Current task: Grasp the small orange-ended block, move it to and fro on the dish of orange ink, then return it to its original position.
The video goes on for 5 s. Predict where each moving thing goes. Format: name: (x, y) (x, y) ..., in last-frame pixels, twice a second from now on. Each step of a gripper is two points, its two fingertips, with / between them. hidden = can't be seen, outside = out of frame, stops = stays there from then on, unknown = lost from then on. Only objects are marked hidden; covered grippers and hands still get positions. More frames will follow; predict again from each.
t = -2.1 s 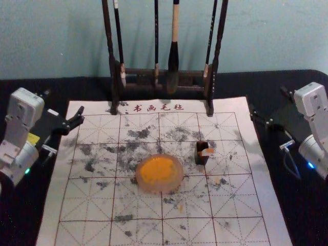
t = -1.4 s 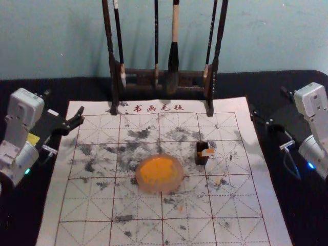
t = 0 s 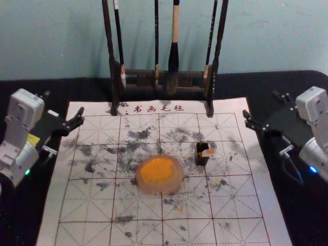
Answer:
small orange ink stick: (206, 153) (206, 153) (206, 153) (206, 153) (206, 153) (206, 153) (206, 153) (207, 152) (207, 151) (206, 144) (205, 132)
robot's right gripper: (245, 110)/(273, 91) (231, 143)/(248, 114) (218, 173)/(226, 138) (208, 167)/(215, 134) (199, 162)/(207, 131) (198, 162)/(206, 130) (199, 157)/(205, 134) (202, 149)/(204, 141) (203, 148)/(204, 143) (202, 135)/(204, 131) (202, 127)/(204, 122)

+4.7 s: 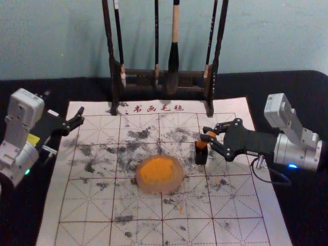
small orange ink stick: (206, 140) (204, 127) (179, 132) (167, 148) (163, 155) (163, 155) (165, 157) (168, 159) (170, 162) (169, 166) (163, 169)
robot's right gripper: (202, 133)/(204, 129) (200, 120)/(202, 115) (174, 125)/(176, 120) (159, 143)/(159, 138) (156, 149)/(157, 144) (156, 149)/(156, 144) (160, 152)/(161, 147) (161, 153)/(161, 148) (164, 155)/(164, 150) (162, 160)/(163, 155) (156, 164)/(157, 159)

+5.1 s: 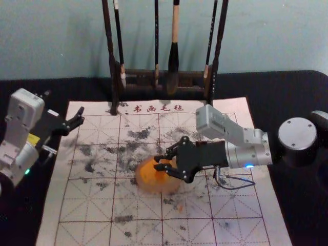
small orange ink stick: (162, 170) (154, 167) (153, 159) (161, 156) (166, 156) (167, 161) (163, 168) (155, 170) (151, 165) (156, 158) (162, 156)
robot's right gripper: (155, 164)/(155, 159) (148, 162)/(148, 156) (146, 154)/(146, 149) (153, 150)/(154, 145) (160, 150)/(161, 145) (161, 156)/(161, 151) (157, 162)/(157, 157) (148, 166)/(148, 160) (143, 159)/(143, 154) (147, 152)/(148, 146) (155, 149)/(155, 144)

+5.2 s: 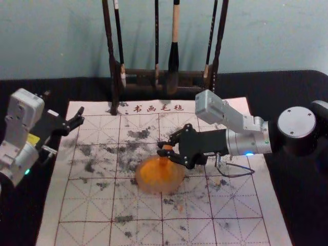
small orange ink stick: (165, 156) (168, 162) (165, 169) (156, 171) (153, 166) (153, 161) (158, 157) (161, 152) (172, 139) (189, 138) (206, 139)
robot's right gripper: (158, 150)/(159, 145) (161, 156)/(161, 151) (157, 164)/(158, 159) (149, 165)/(149, 160) (143, 161)/(143, 156) (145, 154)/(146, 149) (151, 150)/(152, 145) (153, 147)/(154, 142) (164, 133)/(165, 128) (192, 127)/(194, 122) (203, 132)/(204, 127)

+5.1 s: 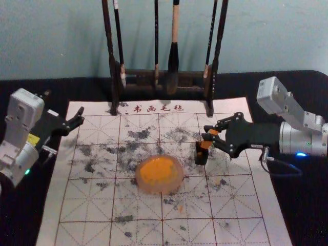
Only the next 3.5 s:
small orange ink stick: (209, 139) (207, 143) (204, 148) (204, 149) (204, 151) stops
robot's right gripper: (203, 133)/(205, 128) (201, 137)/(202, 132) (198, 142)/(199, 138) (197, 143)/(198, 138) (194, 148)/(199, 133) (192, 154)/(201, 125) (203, 109)/(225, 86) (228, 114)/(257, 101)

